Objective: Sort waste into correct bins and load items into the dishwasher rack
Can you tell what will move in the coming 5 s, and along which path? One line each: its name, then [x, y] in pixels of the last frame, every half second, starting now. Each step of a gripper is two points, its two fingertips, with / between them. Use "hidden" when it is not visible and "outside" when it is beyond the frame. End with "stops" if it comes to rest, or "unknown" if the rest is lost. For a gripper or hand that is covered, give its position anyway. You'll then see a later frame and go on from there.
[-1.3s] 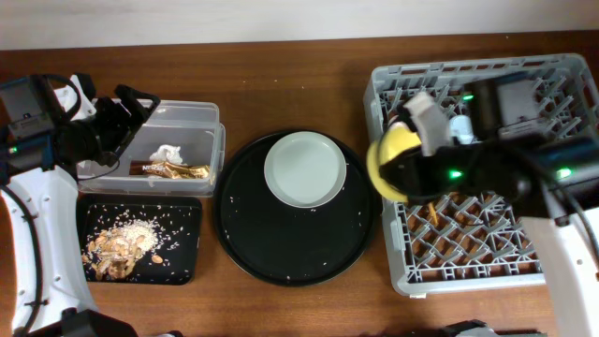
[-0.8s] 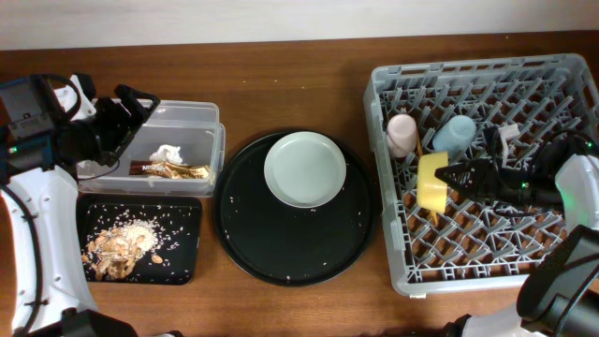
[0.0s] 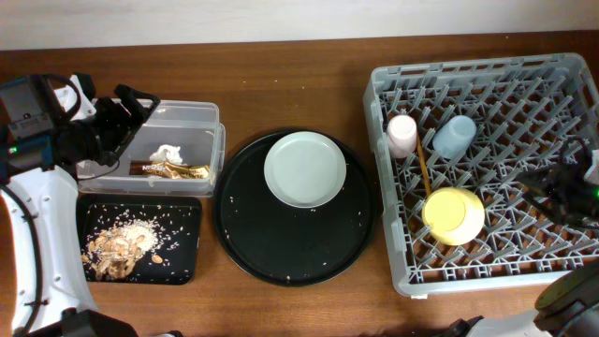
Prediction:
pale grey plate: [305, 169] [305, 169] [305, 169] [305, 169] [305, 169] [389, 146] [526, 108] [523, 108] [520, 107] [508, 110] [504, 110]
robot's right gripper: [517, 177]/[523, 192] [471, 205]/[471, 205] [460, 176]/[460, 176] [341, 158]/[354, 156] [340, 166]/[344, 165] [344, 140]/[344, 140] outside [569, 72]/[569, 72] [567, 75]/[568, 75] [512, 84]/[548, 61] [404, 88]/[438, 69]

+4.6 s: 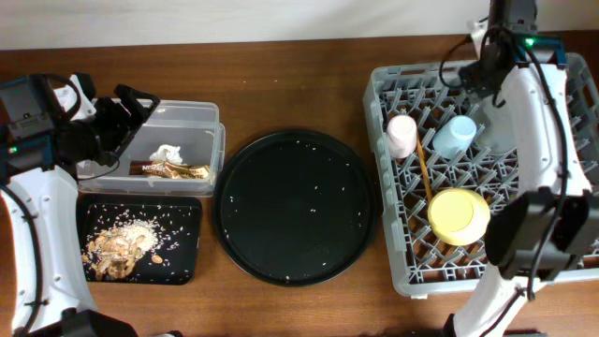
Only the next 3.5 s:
robot's left gripper: [133, 133]/[158, 100] [133, 133]/[158, 100] [133, 133]/[158, 100] [133, 133]/[158, 100] [133, 133]/[158, 100] [133, 133]/[158, 100] [169, 201]/[212, 194] [148, 214]/[200, 213]
robot's right gripper: [482, 85]/[527, 64] [404, 88]/[438, 69] [480, 248]/[577, 185] [393, 215]/[445, 189] [417, 206]/[467, 201] stops

